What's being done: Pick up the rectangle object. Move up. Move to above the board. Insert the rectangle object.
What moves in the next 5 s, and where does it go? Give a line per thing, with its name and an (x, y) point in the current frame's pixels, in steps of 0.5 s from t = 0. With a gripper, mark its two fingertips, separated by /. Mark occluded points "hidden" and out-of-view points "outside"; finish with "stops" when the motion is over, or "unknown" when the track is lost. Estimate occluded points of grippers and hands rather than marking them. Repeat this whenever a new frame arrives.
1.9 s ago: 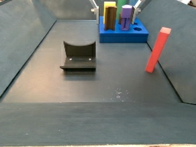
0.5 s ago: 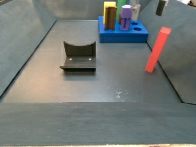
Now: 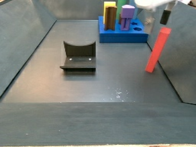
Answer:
red rectangular peg: (158, 50) (158, 50) (158, 50) (159, 48) (159, 48) (159, 43) (161, 33) (159, 20) (159, 8) (156, 5) hidden
gripper: (149, 32)/(162, 24) (161, 44)/(169, 33) (158, 48)/(167, 37) (161, 45)/(165, 40) (161, 45)/(164, 40) (160, 40)/(164, 36) (164, 29)/(168, 25) (162, 12)/(165, 8) outside outside outside

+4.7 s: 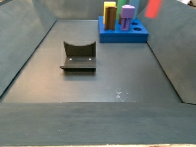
red rectangular peg: (154, 5) hidden hidden hidden hidden hidden hidden (109, 1) (109, 2) stops

